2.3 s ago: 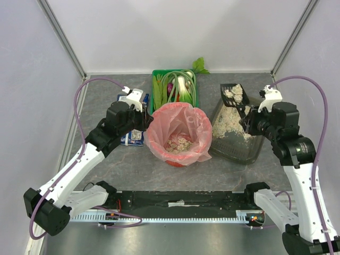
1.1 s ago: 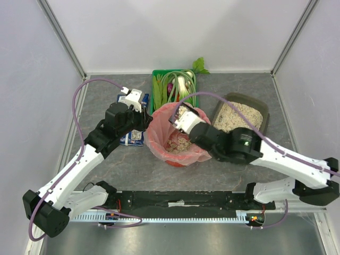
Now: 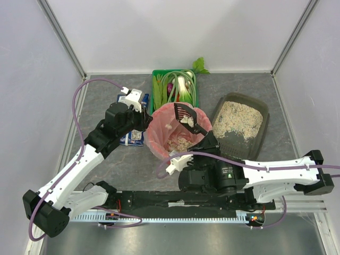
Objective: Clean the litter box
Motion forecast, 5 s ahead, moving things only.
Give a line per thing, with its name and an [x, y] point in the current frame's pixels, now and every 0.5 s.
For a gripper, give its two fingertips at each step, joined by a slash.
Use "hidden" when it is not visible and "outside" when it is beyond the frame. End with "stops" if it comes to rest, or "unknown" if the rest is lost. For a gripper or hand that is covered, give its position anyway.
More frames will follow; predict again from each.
black slotted litter scoop: [189, 120] [195, 109] [202, 97] [218, 93] [236, 109] [232, 129] [231, 130] [230, 130] [232, 126] [234, 121] [233, 117]
beige litter clumps: [186, 121] [184, 130] [181, 139] [178, 145] stops
robot's left gripper: [149, 116]/[152, 117] [149, 116]/[152, 117] [149, 116]/[152, 117] [147, 115]/[151, 116] [145, 113]/[148, 114] [142, 113]/[146, 114] stops
robot's right gripper: [209, 135]/[209, 132] [207, 142]/[206, 140] [208, 137]/[208, 134] [230, 107]/[234, 104] [249, 126]/[254, 125] [236, 138]/[240, 138] [232, 146]/[236, 147] [234, 139]/[238, 139] [236, 136]/[240, 137] [235, 131]/[239, 131] [233, 128]/[237, 129]

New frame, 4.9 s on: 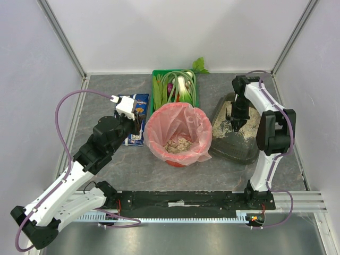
beige litter clumps: hidden hidden hidden hidden hidden [232, 110] [235, 112] [238, 113] [240, 115] [239, 117] [237, 120]
robot's left gripper: [140, 113]/[144, 114] [140, 113]/[144, 114] [141, 113]/[145, 114] [143, 114]/[146, 115] [145, 115]/[148, 116] [145, 115]/[148, 116] [146, 115]/[149, 117] [147, 116]/[150, 117] stops
robot's right gripper: [234, 129]/[238, 129] [232, 130]/[235, 131] [233, 130]/[237, 131] [235, 131]/[239, 131] [233, 130]/[236, 131] [231, 131]/[235, 131] [233, 128]/[237, 128] [236, 127]/[240, 128] [239, 134]/[242, 136] [238, 139]/[242, 140] [235, 141]/[239, 142]

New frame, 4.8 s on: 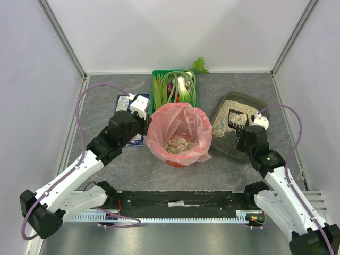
black slotted litter scoop: [238, 122] [235, 125] [238, 123] [237, 123] [236, 122] [236, 120] [236, 122] [234, 120] [242, 103] [217, 104] [190, 106]
beige litter clumps: [238, 119] [236, 122] [240, 120] [238, 120] [237, 118] [236, 117] [236, 118] [236, 116] [242, 98] [216, 99] [188, 103]
robot's left gripper: [149, 117]/[151, 118] [149, 117]/[151, 118] [149, 117]/[151, 118] [149, 117]/[151, 118] [149, 117]/[151, 118] [149, 117]/[151, 118] [149, 117]/[151, 118] [149, 117]/[151, 118] [153, 119]/[155, 120] [147, 116]/[158, 121] [148, 120]/[157, 123]
robot's right gripper: [237, 140]/[240, 141] [235, 141]/[239, 142] [237, 138]/[241, 139] [236, 137]/[239, 138] [235, 137]/[239, 138] [235, 135]/[239, 136] [236, 136]/[240, 136] [236, 135]/[239, 136] [243, 122]/[247, 123] [237, 117]/[241, 116] [208, 121]/[212, 118]

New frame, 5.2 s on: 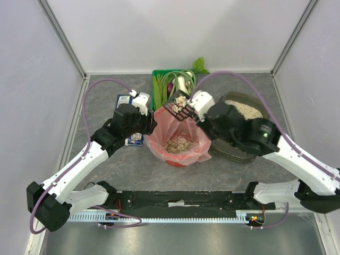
black slotted litter scoop: [182, 107] [185, 113] [188, 116] [189, 117] [189, 119] [184, 128] [184, 134] [186, 134] [196, 134] [189, 130] [190, 128]
beige litter clumps: [179, 104] [181, 110] [183, 115] [179, 129] [175, 143] [174, 146] stops
robot's left gripper: [149, 120]/[156, 123] [153, 121]/[154, 122] [154, 120]/[156, 121] stops
robot's right gripper: [201, 125]/[205, 121] [206, 130]/[209, 126] [207, 134]/[209, 129] [211, 138]/[212, 134] [209, 137]/[208, 134] [205, 142]/[203, 140] [204, 148]/[202, 146] [206, 148]/[204, 146] [223, 145]/[221, 144] [214, 143]/[213, 141] [216, 143]/[215, 141]

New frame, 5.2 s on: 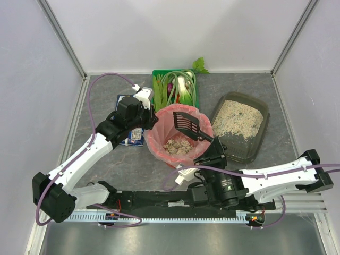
black slotted litter scoop: [190, 128] [196, 131] [196, 125] [198, 112] [225, 91] [241, 101] [239, 117] [236, 124] [230, 127] [226, 128] [231, 134]
red bin with pink liner: [178, 135] [178, 135] [173, 133] [172, 132] [173, 132] stops
beige litter clumps: [178, 147] [178, 147] [173, 143] [171, 142] [172, 143] [174, 143] stops
beige litter clumps: [175, 147] [175, 147] [170, 143] [168, 142] [169, 143] [171, 143] stops
robot's left gripper: [156, 118]/[157, 119] [155, 118]/[156, 118] [146, 115]/[148, 115] [147, 115]/[148, 115] [149, 115]/[150, 116] [150, 116]/[151, 116] [145, 113]/[161, 116] [153, 76]/[169, 79] [179, 77]/[189, 80] [153, 77]/[163, 78] [149, 78]/[159, 79]
robot's right gripper: [216, 140]/[216, 137] [222, 142]/[221, 139] [225, 141]/[225, 138] [220, 128]/[221, 125] [231, 111]/[235, 108] [244, 118]/[248, 118] [244, 135]/[248, 134] [245, 139]/[250, 139] [235, 136]/[239, 136] [230, 142]/[234, 142] [231, 142]/[235, 143]

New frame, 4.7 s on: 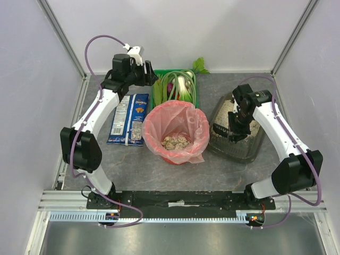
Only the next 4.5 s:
black slotted litter scoop: [225, 132] [236, 135] [240, 127] [241, 121] [242, 120] [240, 116] [236, 117] [237, 121] [239, 125] [236, 124]
robot's left gripper: [147, 77]/[157, 78] [148, 78]/[159, 79] [148, 78]/[158, 80] [146, 76]/[157, 78] [144, 76]/[155, 77] [141, 80]/[153, 82] [138, 86]/[151, 89] [140, 102]/[151, 104] [138, 108]/[149, 110] [139, 109]/[150, 111]
robot's right gripper: [228, 141]/[232, 142] [237, 143]/[241, 144] [241, 139]/[245, 140] [240, 133]/[244, 133] [242, 137]/[246, 138] [239, 135]/[243, 135] [237, 138]/[241, 138] [239, 143]/[243, 143] [241, 148]/[245, 148] [238, 149]/[242, 149]

